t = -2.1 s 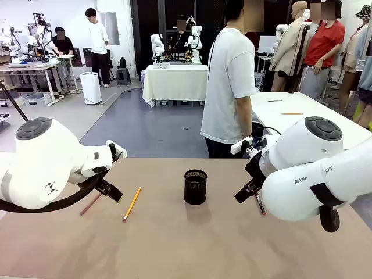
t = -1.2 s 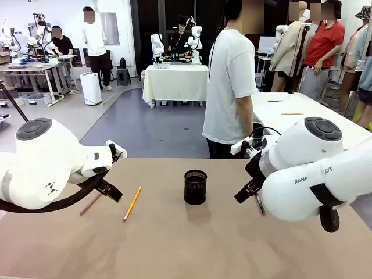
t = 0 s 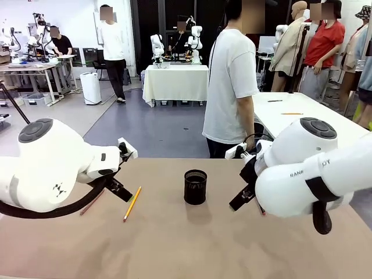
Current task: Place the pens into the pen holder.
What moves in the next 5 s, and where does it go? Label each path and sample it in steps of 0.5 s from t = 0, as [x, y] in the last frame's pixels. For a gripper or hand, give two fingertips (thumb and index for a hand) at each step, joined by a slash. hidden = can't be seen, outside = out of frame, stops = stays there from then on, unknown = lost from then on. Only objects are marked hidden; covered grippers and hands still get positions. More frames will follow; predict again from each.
robot's left gripper: [131, 199]/[114, 183] [134, 189]/[123, 167] [128, 174]/[117, 152] [130, 167]/[118, 146] [131, 169]/[118, 147] [131, 177]/[122, 156] [103, 153]/[100, 139] [91, 144]/[87, 130] [87, 145]/[83, 130] stops
robot's right gripper: [250, 196]/[231, 209] [240, 190]/[226, 201] [243, 154]/[232, 166] [251, 140]/[242, 152] [249, 142]/[240, 154] [251, 144]/[243, 156] [266, 139]/[261, 153] [278, 134]/[274, 147] stops

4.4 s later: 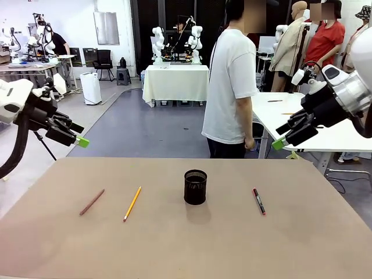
black pen: [275, 101] [275, 101] [275, 101] [275, 101] [275, 101] [273, 96] [266, 85] [264, 87] hidden hidden hidden
hand on the left: [255, 145]/[252, 149] [253, 145]/[250, 149] [252, 145]/[249, 149] [250, 146]/[246, 150] [247, 145]/[244, 148] [251, 137]/[247, 141] [262, 105]/[261, 110] [267, 90]/[269, 92] [276, 101]/[280, 102] [287, 114]/[292, 114] [283, 108]/[287, 109]
hand on the right: outside outside outside [263, 98]/[269, 97] [270, 101]/[275, 100] [269, 97]/[274, 97] [267, 84]/[270, 86] [262, 87]/[266, 88] outside outside outside
robot's left gripper: [87, 145]/[83, 131] [87, 145]/[82, 131] [90, 159]/[81, 145] [99, 169]/[84, 160] [100, 169]/[84, 160] [118, 174]/[95, 169] [143, 185]/[117, 182] [148, 196]/[124, 190] [149, 196]/[125, 190] [150, 200]/[127, 194] [147, 202]/[128, 198]

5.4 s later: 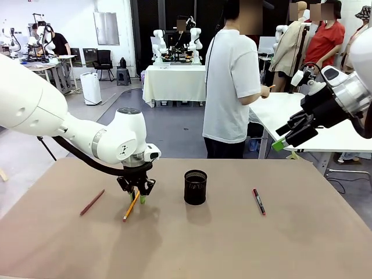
yellow pencil: [133, 204] [138, 198] [143, 192] [147, 181] [152, 171] [162, 163] [178, 153] [194, 143] [197, 152] [199, 161] [199, 168]
black pen: hidden hidden hidden hidden hidden hidden hidden [257, 87] [257, 88] [257, 89] [250, 94]
yellow pencil: [268, 88] hidden hidden hidden hidden hidden hidden [253, 90] [253, 91] [253, 92] [247, 96]
reddish-brown pen: [313, 127] [313, 127] [313, 127] hidden hidden hidden hidden [255, 90] [255, 90] [255, 91] [248, 95]
hand on the left: [268, 88]/[270, 91] [282, 98]/[285, 102] [296, 109]/[301, 112] [303, 120]/[309, 123] [299, 116]/[301, 119] [287, 106]/[284, 111] [269, 105]/[267, 110] [252, 103]/[251, 109] [243, 121]/[241, 126] [234, 138]/[232, 143] [230, 134]/[229, 139]
hand on the right: outside outside outside outside outside outside outside [260, 85]/[260, 89] [261, 85]/[260, 89] [261, 85]/[260, 90] [254, 91]/[254, 95]
robot's left gripper: [142, 202]/[133, 200] [137, 201]/[135, 201] [146, 194]/[144, 194] [150, 176]/[149, 176] [158, 162]/[157, 162] [158, 164]/[157, 164] [176, 149]/[175, 149] [196, 139]/[195, 138] [201, 142]/[200, 142] [201, 147]/[200, 146] [200, 152]/[198, 148]

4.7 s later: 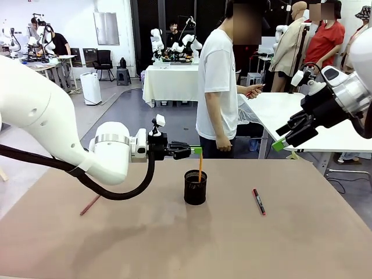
yellow pencil: [201, 165] [198, 171] [196, 176] stops
black pen: [257, 89] [245, 97] [234, 105] [234, 108] [248, 115] [246, 118] [234, 120] [219, 122] [206, 131] [196, 152] [187, 173]
yellow pencil: [253, 92] [243, 99] [232, 106] [232, 109] [247, 116] [245, 119] [234, 121] [219, 123] [213, 125] [222, 127] [230, 129]
reddish-brown pen: [255, 91] [244, 98] [233, 105] [231, 108] [220, 106] [197, 148] [189, 173] [192, 179] [195, 182] stops
hand on the left: [231, 145]/[228, 149] [229, 128]/[230, 133] [228, 110]/[231, 116] [229, 108]/[232, 112] [216, 102]/[216, 106] [193, 138]/[192, 143] [190, 146]/[189, 151] [201, 128]/[201, 133] [204, 125]/[204, 130] [195, 143]/[194, 147] [185, 160]/[183, 165]
hand on the right: [262, 85]/[260, 90] [249, 94]/[250, 98] [236, 103]/[239, 105] [233, 105]/[233, 111] [246, 112]/[246, 118] [244, 116]/[244, 121] [233, 119]/[232, 124] [219, 121]/[218, 126] [214, 123]/[213, 128] [221, 124]/[221, 130] [228, 125]/[228, 131]
robot's left gripper: [201, 150]/[200, 148] [198, 152]/[195, 147] [178, 158]/[173, 149] [149, 173]/[147, 159] [117, 168]/[119, 154] [109, 149]/[113, 137] [108, 140]/[111, 128] stops

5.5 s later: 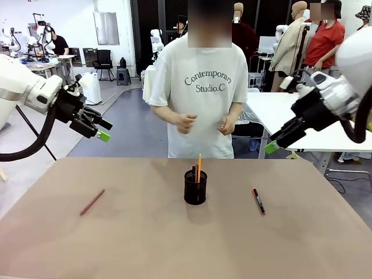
yellow pencil: [222, 128] [208, 124] [190, 123] [189, 169] [188, 179] stops
hand on the left: [195, 116]/[194, 121] [209, 120]/[209, 125] [183, 115]/[183, 119] [185, 153]/[183, 159] [189, 154]/[186, 159] [193, 146]/[191, 149] [169, 156]/[164, 161] outside outside outside outside
hand on the right: [222, 124]/[220, 130] [209, 121]/[208, 127] [228, 127]/[232, 142] [232, 148]/[235, 155] [234, 154]/[237, 160] [236, 157]/[238, 162] [235, 156]/[237, 162] outside outside outside outside
robot's right gripper: [273, 140]/[267, 150] [270, 148]/[255, 153] [273, 145]/[257, 150] [272, 147]/[257, 151] [272, 147]/[257, 151] [273, 147]/[257, 152] [273, 165]/[252, 166] [273, 175]/[249, 174] [273, 177]/[249, 176] [274, 182]/[251, 182] [273, 188]/[251, 187]

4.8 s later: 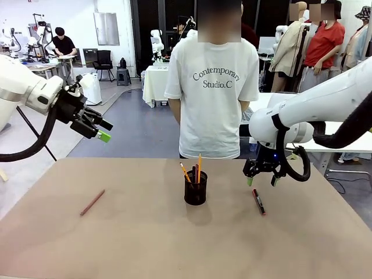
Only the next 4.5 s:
black marker with red ends: [259, 202] [259, 202] [259, 202] [262, 202] [261, 199] [248, 183] [250, 160] [251, 137] [251, 131] [248, 131]
robot's right gripper: [274, 185]/[251, 184] [273, 192]/[251, 191] [272, 194]/[253, 195] [266, 197]/[258, 197] [262, 196]/[260, 197] [243, 174]/[241, 173] [247, 144]/[245, 144] [250, 127]/[249, 128] [249, 122]/[249, 123] [249, 123]/[248, 124]

